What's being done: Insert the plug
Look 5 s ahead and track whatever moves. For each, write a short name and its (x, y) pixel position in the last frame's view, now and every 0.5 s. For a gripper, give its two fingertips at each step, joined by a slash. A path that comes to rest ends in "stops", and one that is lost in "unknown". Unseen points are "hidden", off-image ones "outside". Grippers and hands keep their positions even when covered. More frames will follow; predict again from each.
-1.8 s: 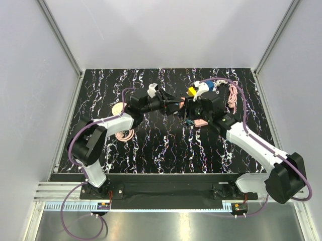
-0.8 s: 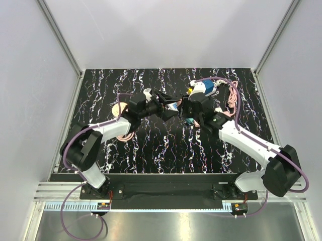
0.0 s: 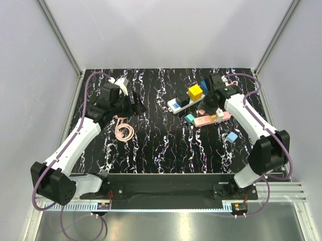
robot's left gripper: (132, 112)/(146, 110) (127, 117)/(141, 116) (125, 116)/(140, 115) (124, 117)/(139, 116) (124, 116)/(139, 116) (123, 116)/(138, 116) (123, 116)/(138, 116) (122, 116)/(137, 115) (121, 116)/(136, 115) stops
robot's right gripper: (200, 109)/(205, 112) (198, 111)/(201, 115) (197, 111)/(199, 116) (199, 114)/(201, 119) (198, 114)/(200, 118) (199, 115)/(200, 120) stops

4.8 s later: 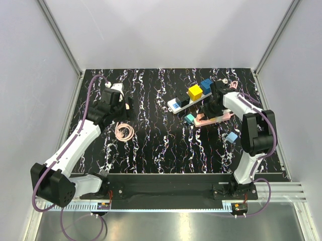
round pink socket with cord: (120, 110) (121, 111) (121, 111) (122, 111) (123, 112) (123, 118) stops
robot's left gripper: (119, 116)/(134, 115) (118, 115)/(134, 114) (117, 115)/(133, 114) (110, 116)/(124, 112) (119, 124)/(123, 123) (117, 133)/(128, 129) (117, 123)/(128, 120) (116, 122)/(128, 119) (117, 122)/(129, 119) (129, 112)/(139, 110) (131, 115)/(141, 113)
robot's right gripper: (200, 116)/(202, 121) (199, 116)/(201, 120) (204, 112)/(210, 121) (196, 102)/(206, 110) (186, 109)/(196, 111) (184, 113)/(194, 112) (186, 117)/(194, 115) (186, 118)/(194, 116) (186, 118)/(194, 116) (176, 111)/(176, 111) (182, 118)/(191, 116)

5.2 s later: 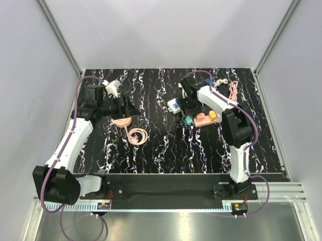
teal plug: (188, 120) (187, 120) (175, 111) (160, 97) (156, 95) (152, 104) (148, 110) (145, 115) (143, 118) (144, 118) (146, 113)
robot's left gripper: (131, 115)/(140, 113) (130, 115)/(140, 113) (129, 115)/(139, 114) (147, 107)/(152, 113) (146, 100)/(153, 117) (146, 98)/(154, 115) (149, 106)/(153, 114) (143, 115)/(147, 122) (143, 118)/(147, 125) (141, 119)/(146, 126) (132, 112)/(144, 122)
robot's right gripper: (184, 119)/(193, 117) (184, 122)/(191, 119) (177, 121)/(183, 120) (159, 93)/(161, 95) (162, 93)/(159, 97) (155, 105)/(153, 109) (153, 108)/(150, 113) (150, 107)/(153, 110) (145, 117)/(150, 117) (145, 120)/(146, 120) (144, 118)/(145, 119)

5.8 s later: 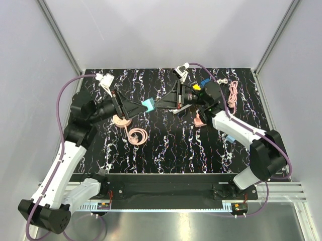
teal plug: (148, 105) (149, 107) (149, 107) (138, 99) (118, 110) (116, 115) (114, 114) stops
robot's left gripper: (142, 105)/(147, 107) (146, 103)/(148, 103) (148, 106)/(148, 106) (139, 100)/(141, 100) (114, 113)/(119, 114) stops
robot's right gripper: (154, 105)/(154, 105) (155, 107)/(154, 107) (154, 107)/(153, 107) (157, 111)/(155, 115) (160, 121)/(164, 124) (161, 127)/(166, 129) (161, 130)/(166, 132) stops

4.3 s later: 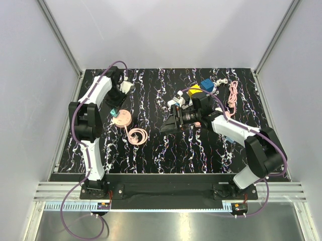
light blue plug: (231, 137) (231, 137) (231, 137) (231, 137) (231, 137) (231, 137) (231, 137) (231, 137) (231, 139) (210, 132) (191, 125)
robot's left gripper: (114, 111)/(117, 112) (114, 110)/(117, 112) (114, 111)/(117, 113) (115, 112)/(118, 113) (114, 111)/(119, 114) (108, 104)/(123, 108) (121, 107)/(138, 115) (117, 109)/(136, 114) (121, 109)/(138, 113) (133, 114)/(144, 116) (158, 122)/(164, 123)
robot's right gripper: (160, 130)/(166, 132) (160, 130)/(166, 132) (160, 130)/(166, 132) (160, 130)/(166, 132) (160, 130)/(166, 132) (166, 127)/(176, 131) (218, 131)/(228, 145) (233, 130)/(243, 142) (229, 137)/(237, 146) (215, 135)/(219, 141) (187, 122)/(189, 129)

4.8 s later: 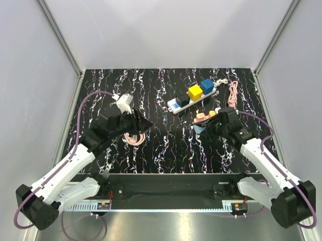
light blue plug: (199, 129) (187, 123) (185, 122) (184, 121) (173, 115) (139, 105) (122, 112) (124, 116) stops
robot's left gripper: (145, 123)/(153, 124) (171, 125)/(177, 126) (177, 120)/(185, 121) (181, 121)/(186, 121) (178, 123)/(182, 125) (124, 95)/(129, 97) (119, 111)/(123, 113) (123, 115)/(126, 118) stops
robot's right gripper: (196, 125)/(199, 132) (184, 117)/(185, 124) (183, 117)/(183, 124) (181, 117)/(181, 125) (181, 112)/(182, 126) (182, 117)/(185, 128) (176, 122)/(182, 133) (178, 120)/(183, 130) (180, 119)/(185, 129) (181, 118)/(186, 128) (182, 117)/(187, 128)

